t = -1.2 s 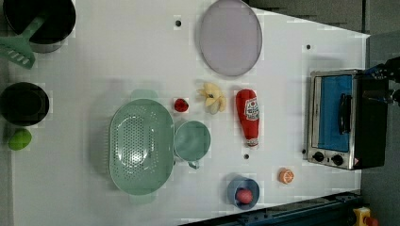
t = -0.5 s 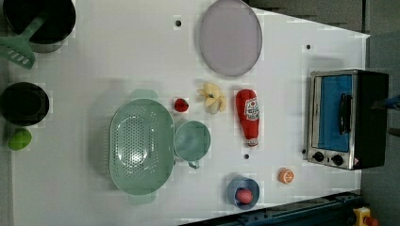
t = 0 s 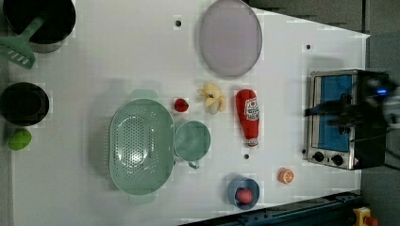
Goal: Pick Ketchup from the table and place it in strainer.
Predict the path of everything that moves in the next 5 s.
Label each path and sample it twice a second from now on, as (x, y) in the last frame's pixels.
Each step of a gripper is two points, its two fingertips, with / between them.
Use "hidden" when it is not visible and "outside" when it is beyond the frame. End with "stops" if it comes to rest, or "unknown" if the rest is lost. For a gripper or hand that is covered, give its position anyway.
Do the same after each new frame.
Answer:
red ketchup bottle: (248, 115) (248, 115) (248, 116) (249, 116) (251, 117) (263, 117) (290, 114) (273, 122) (210, 147) (169, 153) (155, 152)
black robot gripper: (305, 113)/(327, 123) (274, 118)/(296, 121) (260, 111)/(279, 115) (253, 116)/(271, 118) (247, 120)/(263, 121) (255, 122)/(270, 123) (279, 120)/(297, 122) (259, 129)/(279, 132) (196, 153)/(217, 154) (154, 155)/(175, 157) (145, 152)/(164, 154)

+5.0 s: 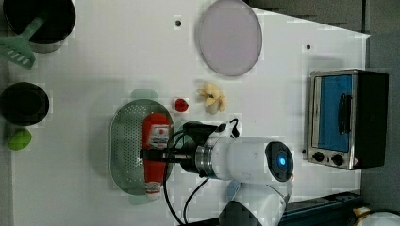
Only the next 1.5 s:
red ketchup bottle: (156, 152) (151, 149) (146, 147) (141, 144)
black robot gripper: (141, 154)/(160, 155) (192, 134)/(213, 143) (243, 115)/(266, 131) (288, 98)/(313, 120)

